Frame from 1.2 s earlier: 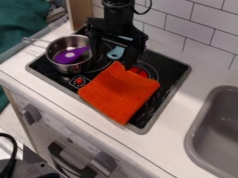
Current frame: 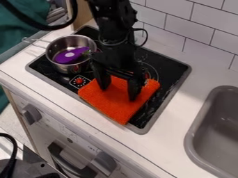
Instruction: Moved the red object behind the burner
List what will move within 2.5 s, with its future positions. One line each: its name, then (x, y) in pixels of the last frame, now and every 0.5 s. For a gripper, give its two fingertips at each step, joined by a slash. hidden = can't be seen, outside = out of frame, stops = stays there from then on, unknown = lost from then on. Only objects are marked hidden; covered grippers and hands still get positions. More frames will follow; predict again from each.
red cloth: (119, 93) (121, 91) (139, 85) (165, 75) (170, 72) (171, 72)
black robot gripper: (104, 89)/(132, 101) (108, 89)/(134, 102) (126, 83)/(153, 96) (152, 74)/(181, 84) (160, 61)/(190, 71) (164, 50)/(196, 61)

